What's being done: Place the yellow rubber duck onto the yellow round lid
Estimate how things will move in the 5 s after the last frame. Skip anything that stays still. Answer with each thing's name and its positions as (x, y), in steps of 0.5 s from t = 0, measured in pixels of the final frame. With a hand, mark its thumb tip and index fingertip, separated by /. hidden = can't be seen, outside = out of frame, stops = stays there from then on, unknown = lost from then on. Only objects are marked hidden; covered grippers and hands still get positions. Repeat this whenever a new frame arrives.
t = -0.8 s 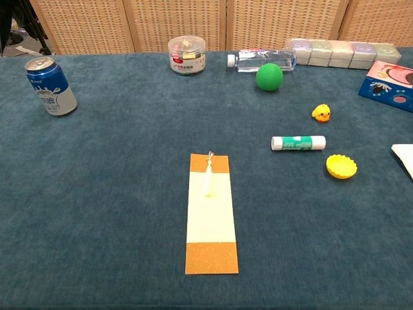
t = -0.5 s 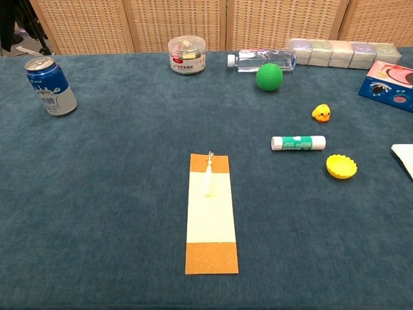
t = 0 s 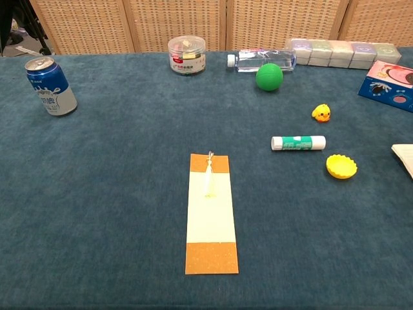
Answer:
yellow rubber duck: (321, 113) (321, 113) (321, 113) (321, 113) (321, 113) (319, 113) (316, 109) (316, 118) (325, 144) (334, 151) (340, 156)
five-fingered robot hand: outside (356, 86)/(345, 62) (336, 103)/(327, 84) (328, 113)/(320, 95) (328, 119)/(324, 103) (326, 119)/(323, 105) (322, 115)/(320, 102) (324, 125)/(320, 109) (335, 149)/(328, 133) (345, 156)/(338, 141) (350, 160)/(343, 146)

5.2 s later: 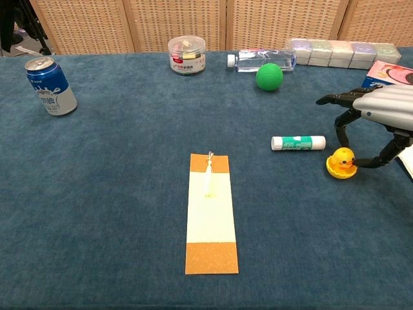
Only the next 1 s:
five-fingered robot hand: (353, 163)/(346, 148) (354, 160)/(347, 150) (409, 132)/(365, 63)

